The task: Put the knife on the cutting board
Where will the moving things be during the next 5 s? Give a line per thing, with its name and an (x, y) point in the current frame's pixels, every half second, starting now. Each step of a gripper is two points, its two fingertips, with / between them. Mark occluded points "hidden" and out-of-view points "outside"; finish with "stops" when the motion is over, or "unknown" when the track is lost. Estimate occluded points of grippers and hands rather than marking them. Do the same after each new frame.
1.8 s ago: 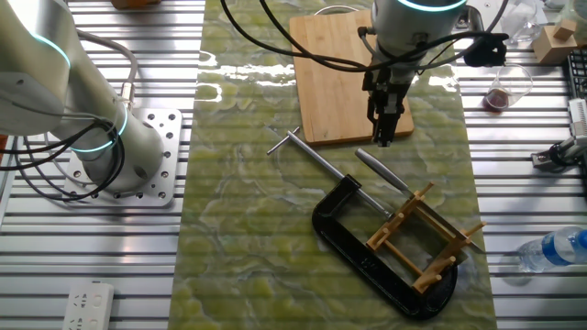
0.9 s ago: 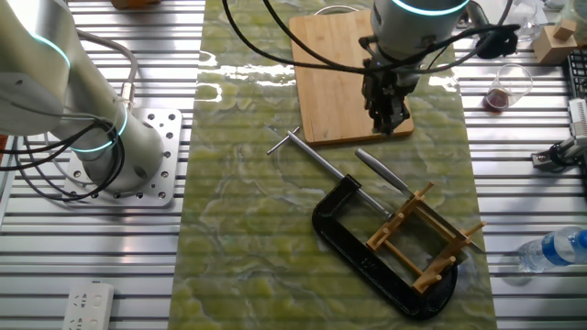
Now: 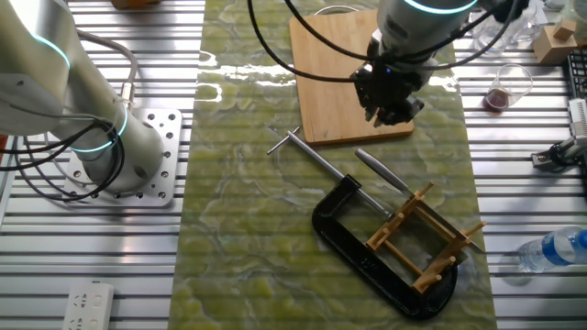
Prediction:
gripper: (375, 121)/(375, 122) (368, 125)/(383, 130) (370, 146)/(392, 148) (379, 165)/(400, 163) (398, 173)/(418, 169) (402, 177)/(422, 171) (398, 179)/(418, 173) (400, 178)/(419, 172) (401, 172)/(421, 166) stops

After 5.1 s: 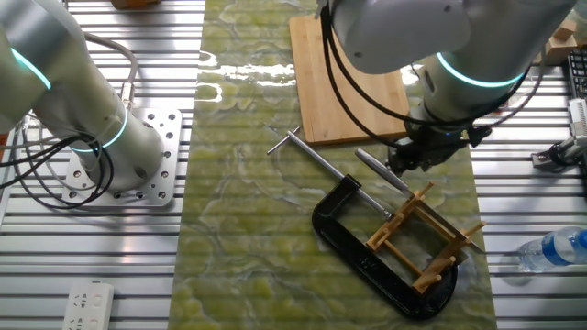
steel cleaver knife: (423, 207) (423, 207) (423, 207) (423, 207) (423, 207) (423, 207) (428, 204) (429, 201) (431, 199) (433, 195) (434, 185)
gripper: (403, 174)/(423, 169) (421, 192)/(441, 185) (440, 206)/(458, 197) (439, 214)/(456, 205) (437, 219)/(455, 209) (434, 222)/(446, 216) (440, 217)/(442, 216) (445, 213)/(445, 212) (446, 213)/(446, 212) (445, 211)/(446, 211) (448, 201)/(448, 201)

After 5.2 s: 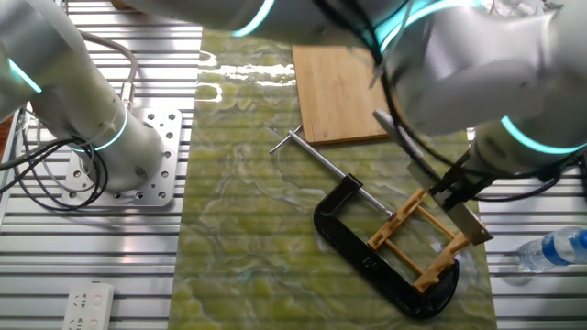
steel cleaver knife: (434, 182) (433, 168) (433, 154) (431, 137) (425, 119) (418, 101) (413, 91) (409, 86) (398, 75) (380, 56) (374, 47)
gripper: (448, 196)/(448, 196) (446, 184)/(447, 184) (444, 169)/(445, 168) (439, 147)/(440, 147) (430, 126)/(431, 126) (416, 108)/(416, 108) (407, 102)/(407, 102) (407, 102)/(407, 102) (387, 75)/(387, 75) (372, 57)/(372, 57) (365, 50)/(365, 50)

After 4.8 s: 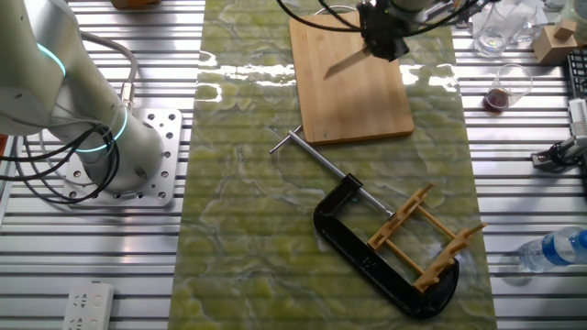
steel cleaver knife: (375, 47) (372, 48) (371, 57) (370, 65) (367, 67) (367, 67) (367, 67) (367, 67) (366, 65) (359, 47) (355, 48)
gripper: (366, 51)/(367, 51) (364, 53)/(364, 54) (363, 61)/(363, 61) (359, 67)/(359, 67) (358, 68)/(358, 68) (358, 69)/(359, 69) (358, 69)/(359, 69) (358, 68)/(358, 69) (358, 65)/(358, 66) (349, 47)/(349, 48) (340, 44)/(340, 45)

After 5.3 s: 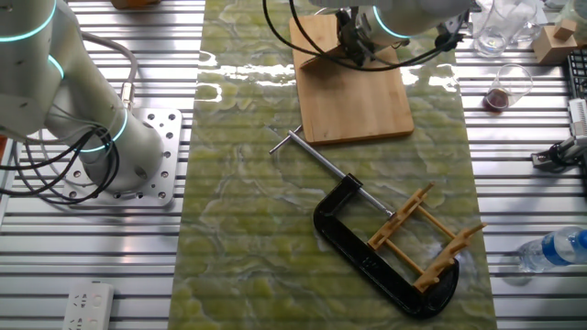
steel cleaver knife: (352, 49) (354, 55) (358, 61) (358, 63) (360, 63) (358, 58) stops
gripper: (341, 47)/(341, 48) (341, 50)/(341, 51) (341, 50)/(341, 50) (341, 51)/(341, 51) (341, 53)/(341, 53) (340, 49)/(343, 57) (340, 50)/(344, 58) (340, 52)/(344, 59) (342, 58)/(347, 65) (348, 73)/(348, 73) (352, 80)/(352, 80)

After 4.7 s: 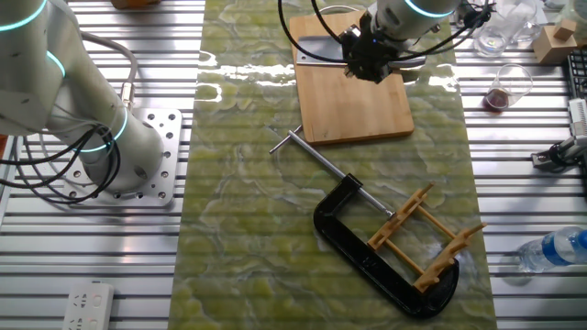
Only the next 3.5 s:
gripper: (349, 75)/(349, 75) (352, 84)/(352, 84) (344, 91)/(344, 91) (332, 92)/(332, 92) stops

